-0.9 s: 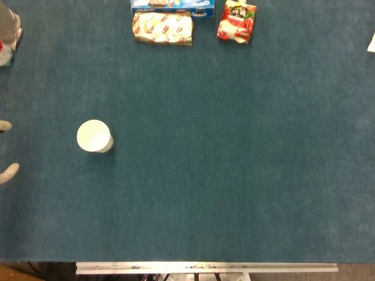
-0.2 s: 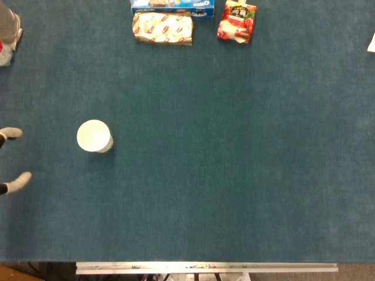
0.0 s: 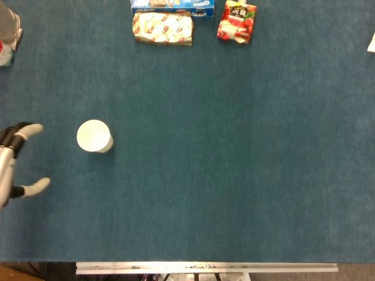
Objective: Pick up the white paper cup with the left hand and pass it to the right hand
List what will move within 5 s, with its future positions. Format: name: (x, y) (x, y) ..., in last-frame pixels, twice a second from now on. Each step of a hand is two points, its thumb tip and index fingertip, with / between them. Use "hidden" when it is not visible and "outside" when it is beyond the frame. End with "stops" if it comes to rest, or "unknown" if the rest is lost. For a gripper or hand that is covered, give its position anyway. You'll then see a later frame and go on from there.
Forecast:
white paper cup: (95, 136) (95, 136) (95, 136) (95, 136) (95, 137) (94, 138) (96, 139) (98, 140) (102, 141) (113, 145) (137, 149)
left robot hand: (49, 180)/(42, 128) (94, 182)/(97, 124) (114, 175)/(128, 119) (111, 169)/(125, 114) (109, 163)/(122, 110) (106, 159)/(116, 115) (108, 158)/(114, 122) (110, 157)/(113, 126) (114, 157)/(116, 130) (127, 161)/(127, 135) (151, 166)/(151, 139)

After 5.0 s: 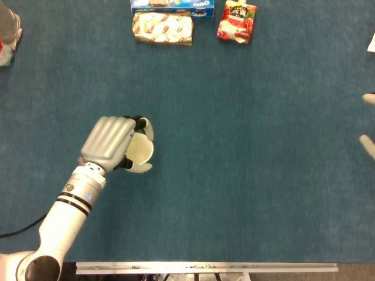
white paper cup: (137, 149) (170, 147) (198, 149) (219, 146) (233, 151) (240, 155) (246, 161) (249, 165) (250, 166) stops
left robot hand: (151, 166)/(151, 139) (184, 167)/(185, 139) (211, 170)/(214, 142) (232, 168)/(237, 139) (247, 174)/(252, 144) (252, 178)/(258, 148) (259, 185)/(266, 155) (261, 188)/(269, 159) (260, 190)/(268, 161) (260, 192)/(269, 163) (260, 192)/(274, 158)
right robot hand: (362, 138)/(363, 97) (312, 153)/(317, 94) (274, 163)/(283, 98) (250, 170)/(257, 106) (234, 179)/(241, 111) (226, 190)/(232, 119) (221, 190)/(226, 120) (219, 190)/(223, 127) (220, 191)/(223, 135) (220, 188)/(224, 142) (221, 184)/(225, 146)

